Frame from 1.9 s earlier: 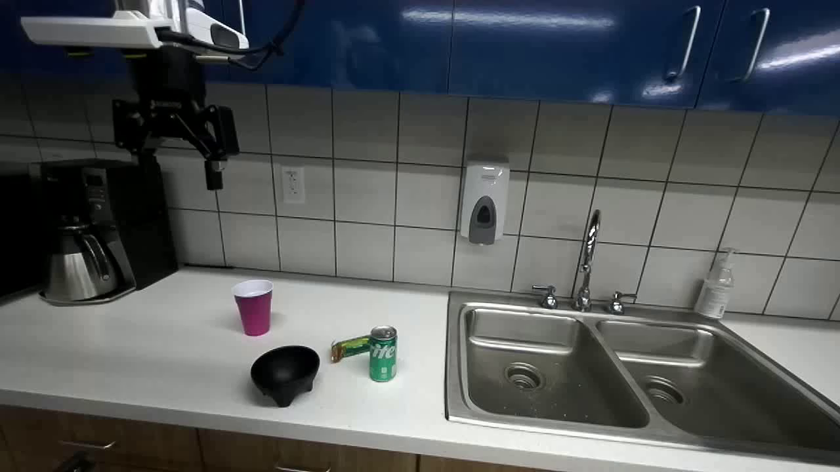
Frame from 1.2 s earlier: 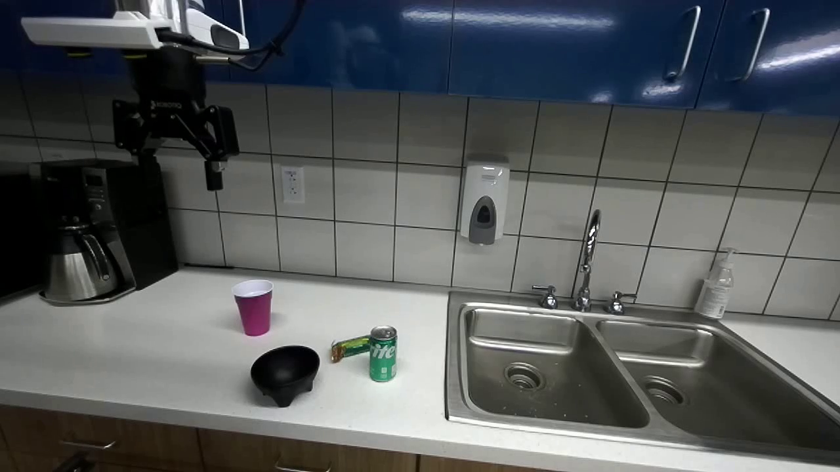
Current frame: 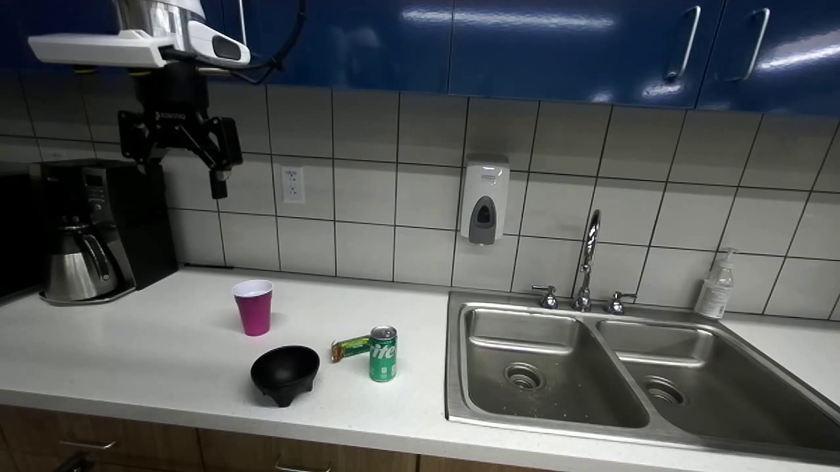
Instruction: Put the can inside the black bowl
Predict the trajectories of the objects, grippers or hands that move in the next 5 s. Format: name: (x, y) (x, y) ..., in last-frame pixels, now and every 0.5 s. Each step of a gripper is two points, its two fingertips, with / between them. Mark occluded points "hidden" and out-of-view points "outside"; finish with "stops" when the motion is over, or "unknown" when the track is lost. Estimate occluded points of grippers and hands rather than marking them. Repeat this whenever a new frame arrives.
gripper: (221, 197)/(161, 193) (241, 208)/(186, 204) (276, 225)/(226, 220) (306, 249)/(261, 242) (336, 268)/(294, 261) (361, 287)/(321, 279) (376, 304)/(338, 297) (385, 321)/(349, 314) (390, 334)/(355, 326) (395, 342)/(362, 334) (399, 348)/(367, 340)

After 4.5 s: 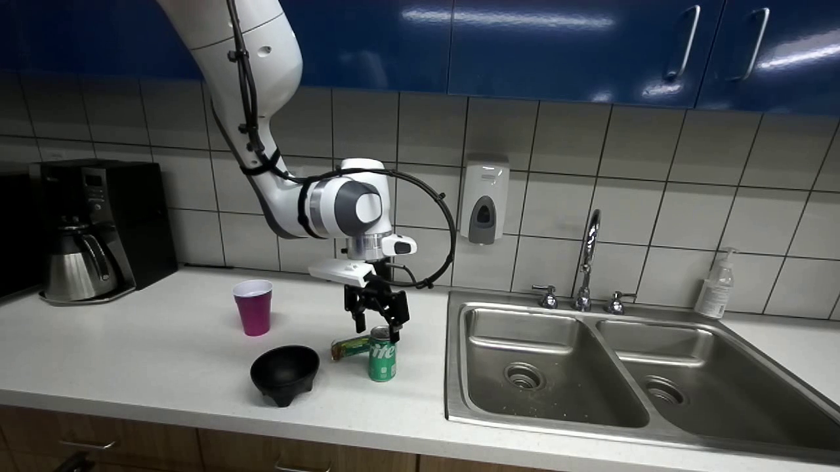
green soda can: (382, 354) (382, 354) (383, 354) (384, 354) (387, 332) (377, 310) (353, 307) (327, 306) (303, 307) (291, 317) (282, 326)
gripper: (395, 341)/(361, 333) (398, 348)/(367, 339) (398, 357)/(371, 349) (396, 358)/(375, 352) (399, 339)/(378, 333) (391, 316)/(369, 310) (364, 305)/(342, 299) (337, 303)/(313, 298) (317, 312)/(291, 306) (306, 322)/(279, 318) (297, 328)/(269, 325)

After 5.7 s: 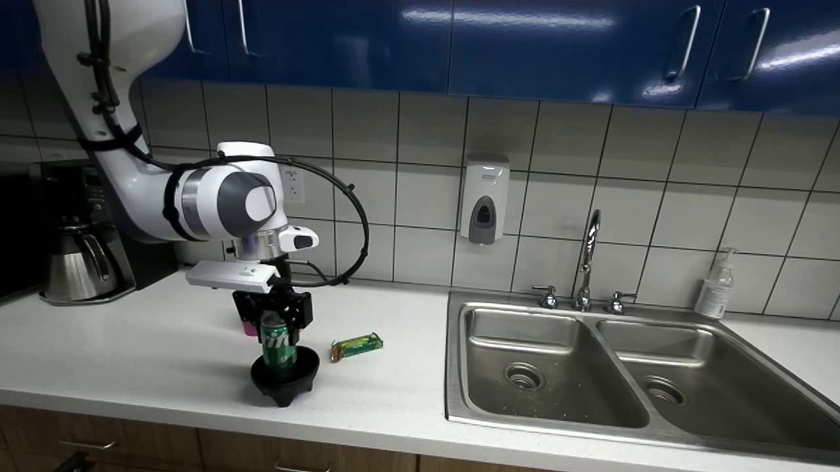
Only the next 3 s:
green soda can: (278, 342) (277, 351) (277, 359) (283, 362) stops
gripper: (294, 344)/(265, 341) (292, 353)/(263, 351) (294, 359)/(264, 357) (301, 351)/(258, 349) (304, 331)/(262, 328) (298, 313)/(255, 310) (285, 305)/(239, 301)

